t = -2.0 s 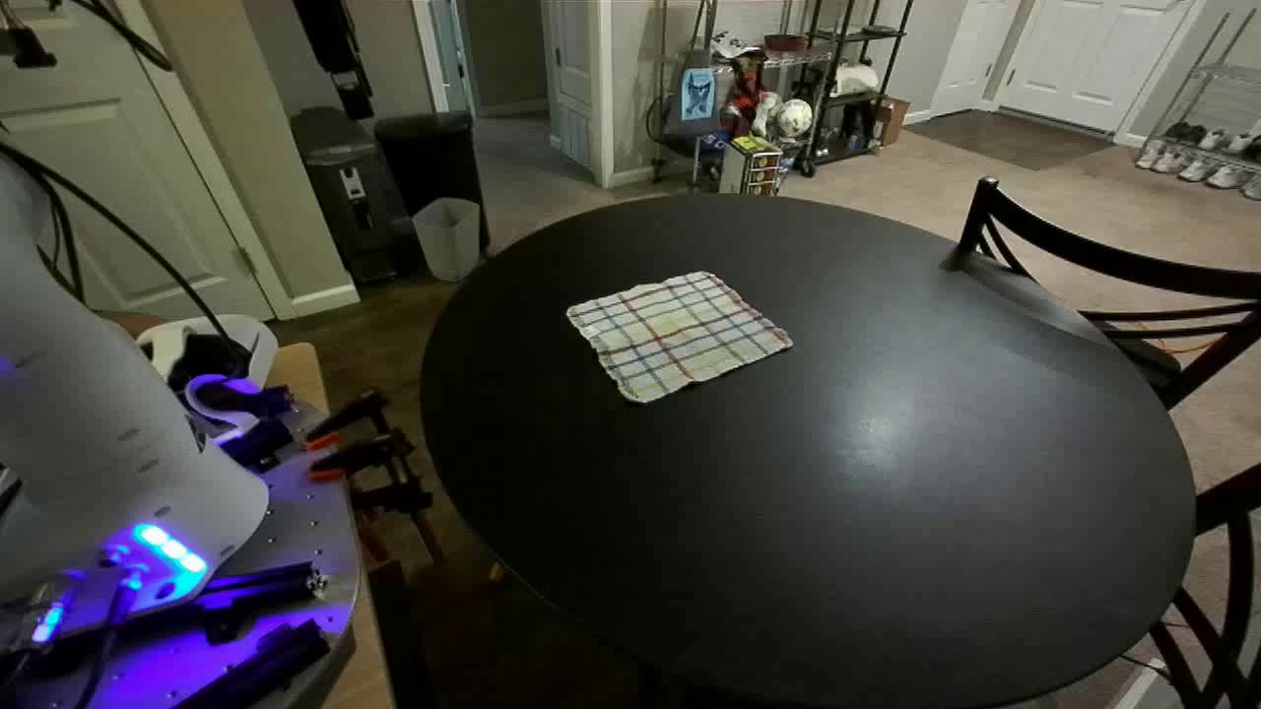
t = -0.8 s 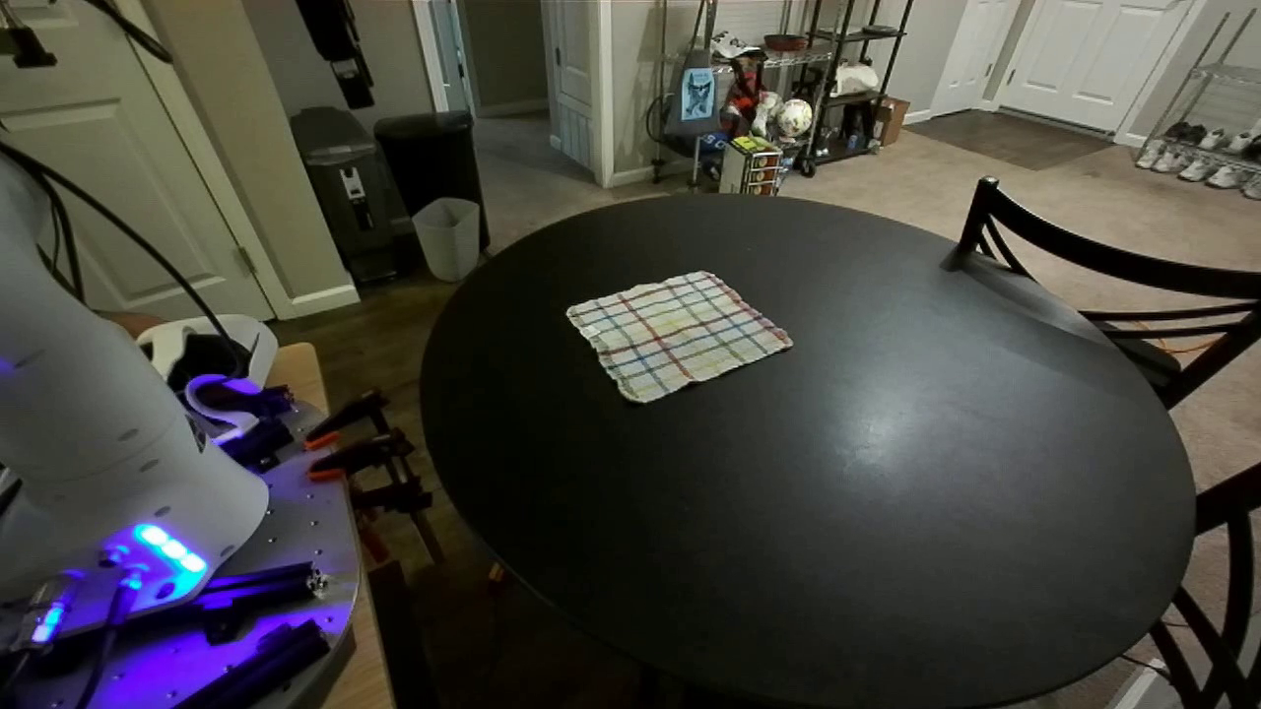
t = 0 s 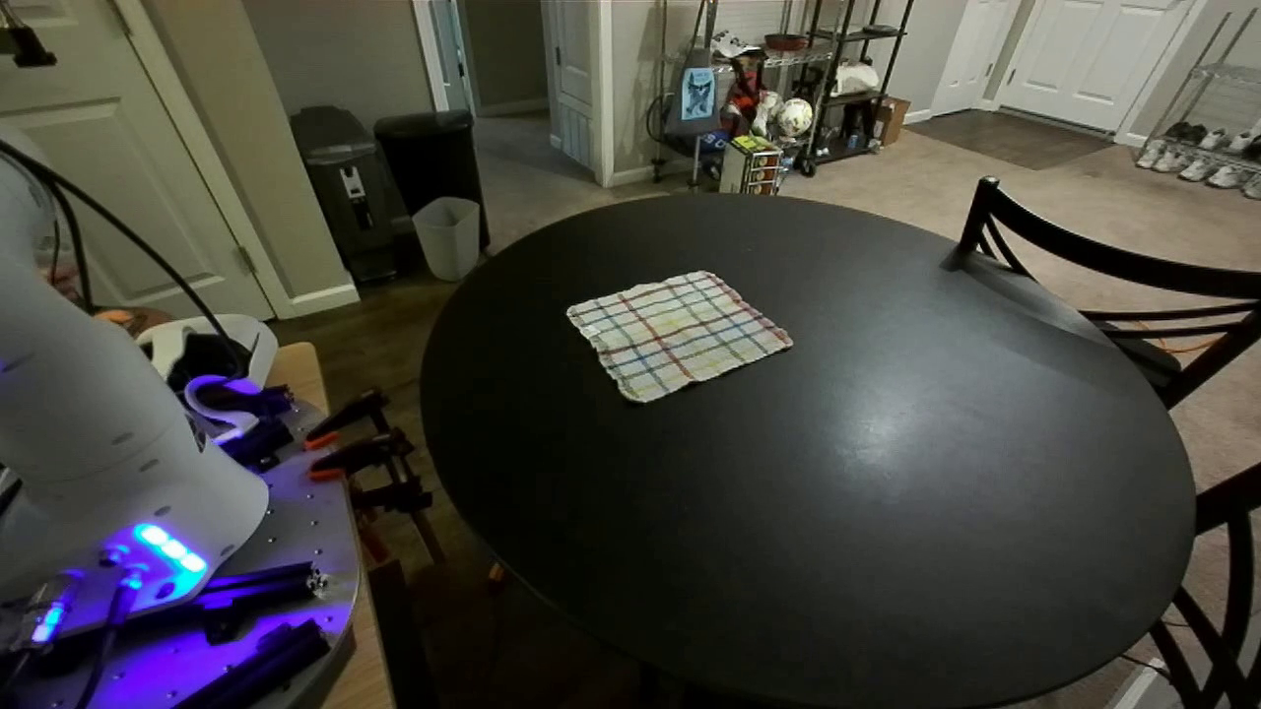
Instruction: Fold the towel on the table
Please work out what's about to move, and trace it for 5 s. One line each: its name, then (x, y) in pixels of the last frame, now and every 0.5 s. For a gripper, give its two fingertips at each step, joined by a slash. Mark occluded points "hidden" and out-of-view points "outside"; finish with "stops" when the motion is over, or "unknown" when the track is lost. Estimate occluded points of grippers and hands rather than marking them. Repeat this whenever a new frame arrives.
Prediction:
gripper: outside outside outside outside outside outside outside outside outside/(553, 15) (565, 1)/(557, 20) (572, 23)/(563, 39)

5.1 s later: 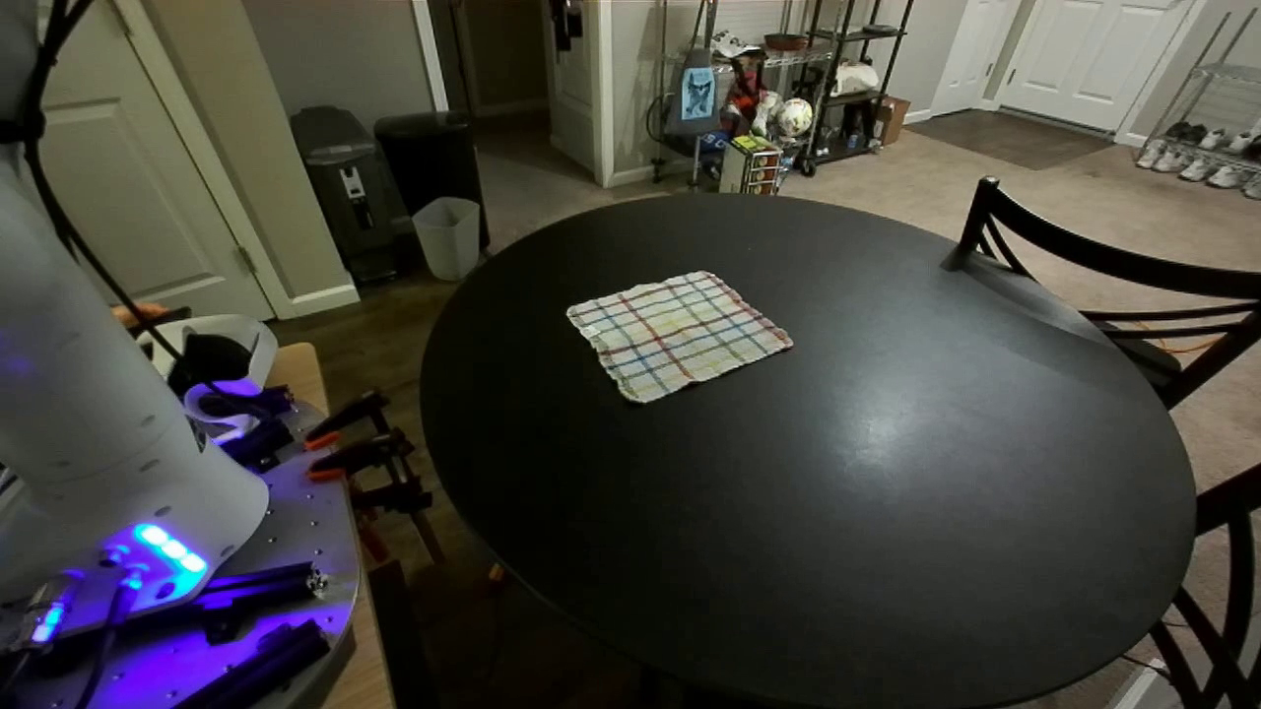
gripper: (576, 37)/(567, 50) (624, 152)/(613, 151) (648, 191)/(639, 188) (650, 216)/(641, 213) (652, 214)/(643, 210) (666, 232)/(657, 223) (693, 260)/(682, 244) (703, 285)/(688, 267) (699, 289)/(682, 273) (699, 294)/(682, 280) (691, 296)/(682, 289)

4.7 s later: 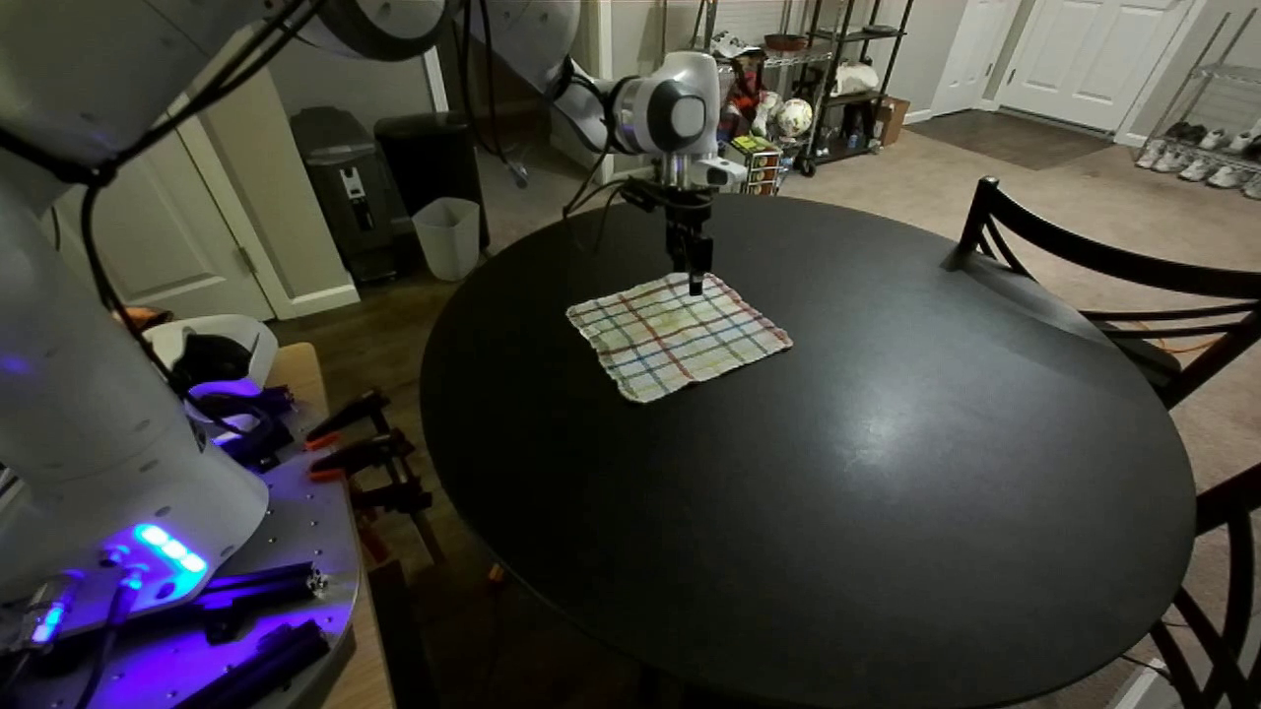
plaid towel: (678, 335) (676, 335) (674, 336) (670, 335) (658, 325) (647, 317) (633, 309) (639, 307) (655, 310) (660, 313) (666, 315)
gripper: (696, 295)/(682, 283) (690, 295)/(684, 291) (687, 296)/(687, 296) (681, 291)/(680, 291) (664, 273)/(663, 272) (650, 267)/(649, 267) (630, 256)/(629, 256) (650, 256)/(649, 255) (681, 267)/(680, 267) (692, 277)/(692, 276) (700, 281)/(699, 280)

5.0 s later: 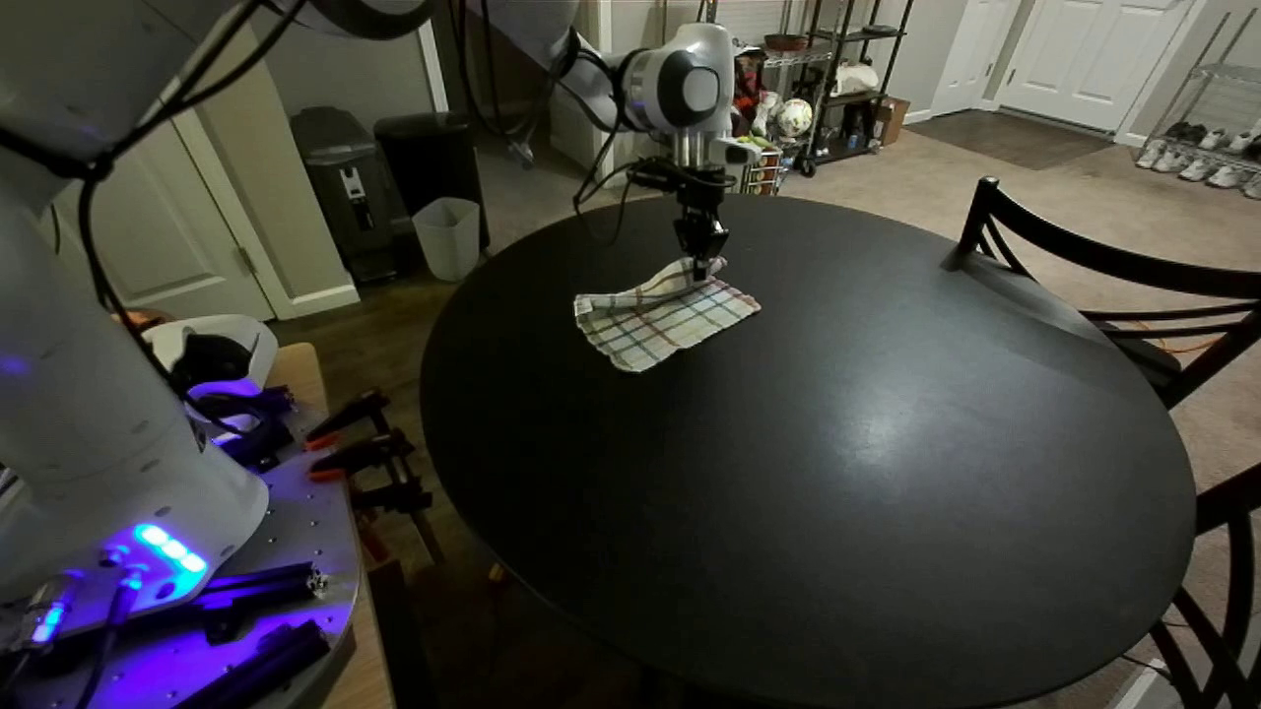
gripper: (700, 281)/(699, 280) (710, 281)/(709, 280) (721, 284)/(720, 284) (730, 288)/(729, 288) (729, 295)/(729, 295) (726, 299)/(726, 299) (729, 301)/(721, 298) (731, 297)/(717, 290) (701, 299)/(693, 293) (685, 296)/(680, 288) (669, 302)/(664, 293)

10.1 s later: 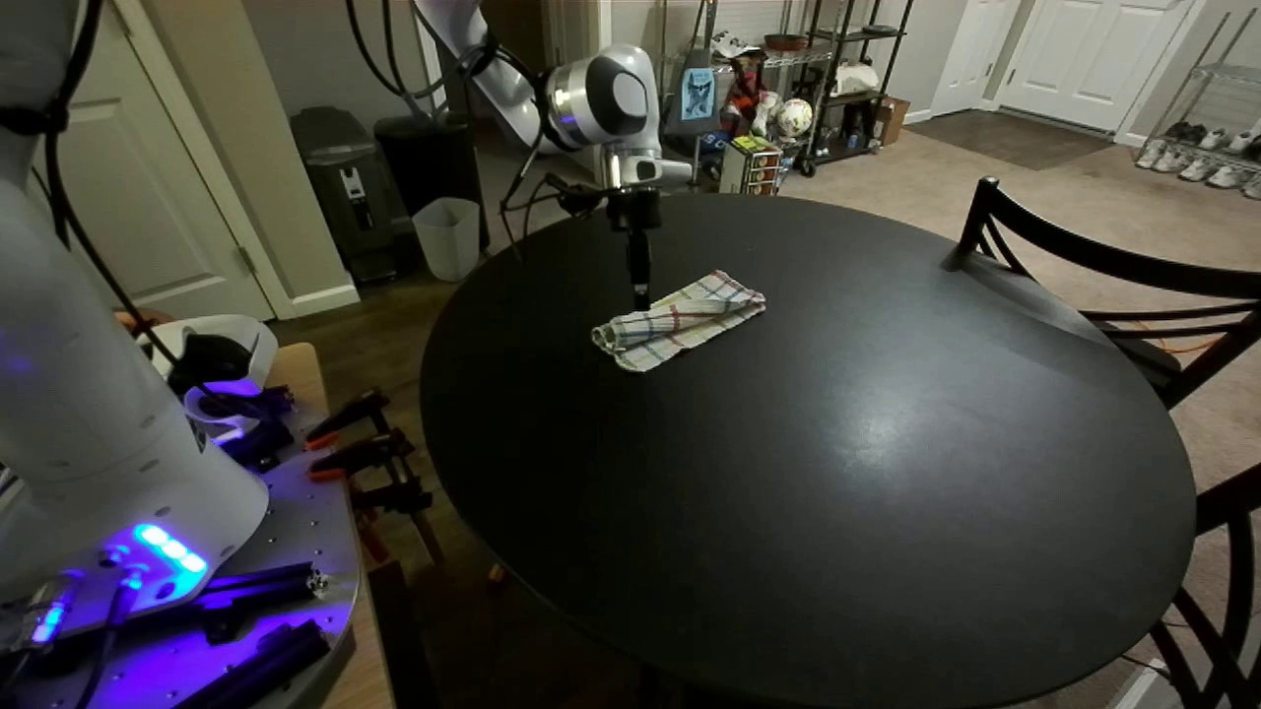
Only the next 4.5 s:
gripper: (644, 310)/(644, 305) (652, 313)/(652, 306) (661, 320)/(661, 313) (667, 323)/(668, 316) (674, 331)/(676, 325) (673, 328)/(676, 323) (646, 316)/(648, 311) (612, 296)/(610, 289) (595, 284)/(589, 272) (594, 284)/(588, 272)

